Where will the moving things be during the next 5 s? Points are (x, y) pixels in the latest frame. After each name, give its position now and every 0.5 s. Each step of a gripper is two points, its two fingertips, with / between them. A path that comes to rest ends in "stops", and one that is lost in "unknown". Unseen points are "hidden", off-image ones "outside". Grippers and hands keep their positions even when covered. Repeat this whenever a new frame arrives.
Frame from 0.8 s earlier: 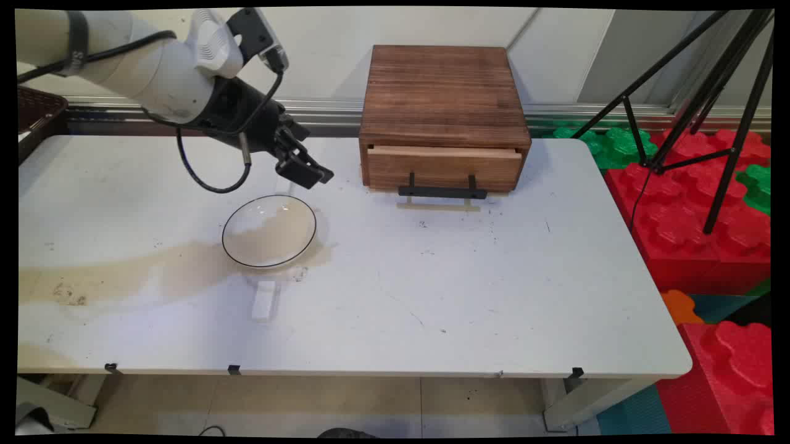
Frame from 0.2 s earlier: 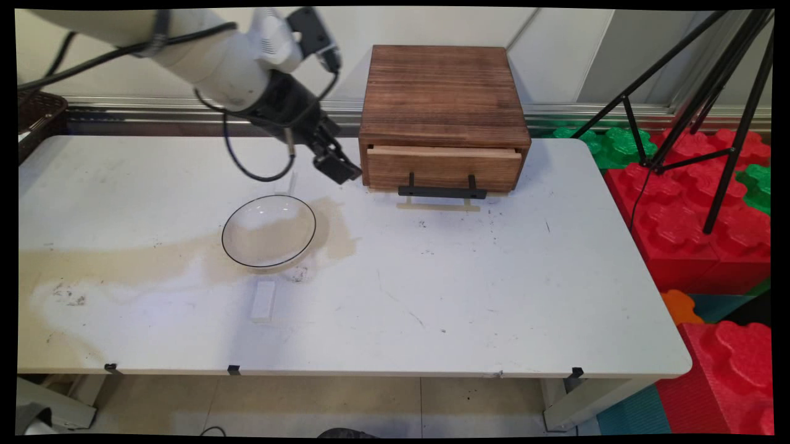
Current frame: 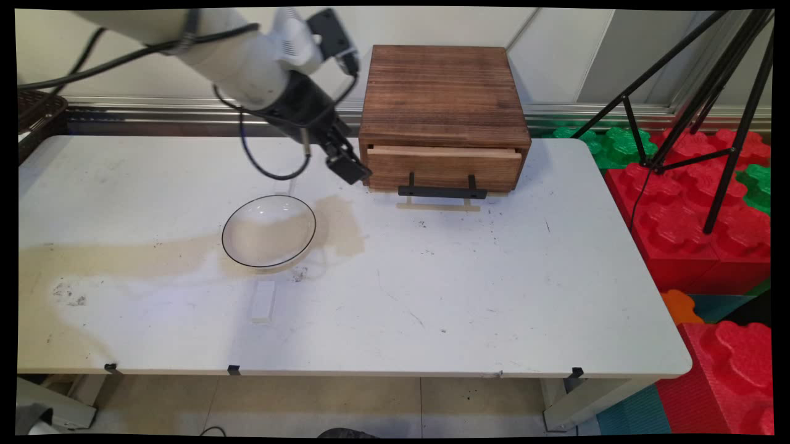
wooden drawer with black handle: (443, 141) (443, 141) (443, 141) (443, 141) (443, 142) (443, 144) (443, 151) (444, 164) (445, 176) (446, 188) (448, 202)
silver knife: hidden hidden hidden hidden hidden hidden hidden hidden (443, 160) (444, 170) (445, 185)
silver fork: hidden hidden hidden hidden hidden hidden hidden (449, 168) (450, 182) (451, 197) (453, 213)
white cutlery rest: hidden hidden hidden hidden hidden hidden hidden hidden (473, 173) (474, 183) (475, 198)
black robot gripper: (364, 176)/(348, 134) (390, 189)/(377, 148) (413, 202)/(404, 162) (428, 216)/(421, 175) (436, 226)/(431, 185) (442, 236)/(437, 193) (446, 249)/(441, 205) (445, 267)/(440, 221) (444, 288)/(439, 239) (444, 310)/(439, 259) (442, 335)/(437, 279)

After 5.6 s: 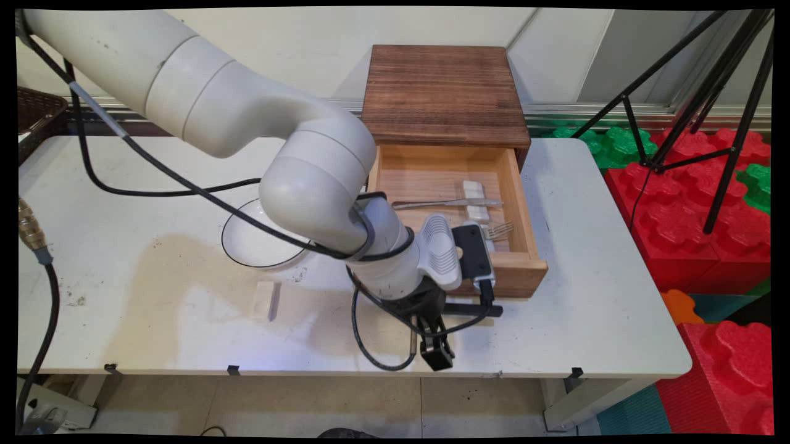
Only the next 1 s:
wooden drawer with black handle: (449, 218) (451, 227) (452, 234)
silver knife: (447, 203) (448, 214) (448, 223)
silver fork: (456, 232) (457, 242) (458, 252)
white cutlery rest: (478, 216) (479, 226) (480, 234)
black robot gripper: (441, 366)/(436, 305) (439, 383)/(435, 318) (438, 398)/(434, 329)

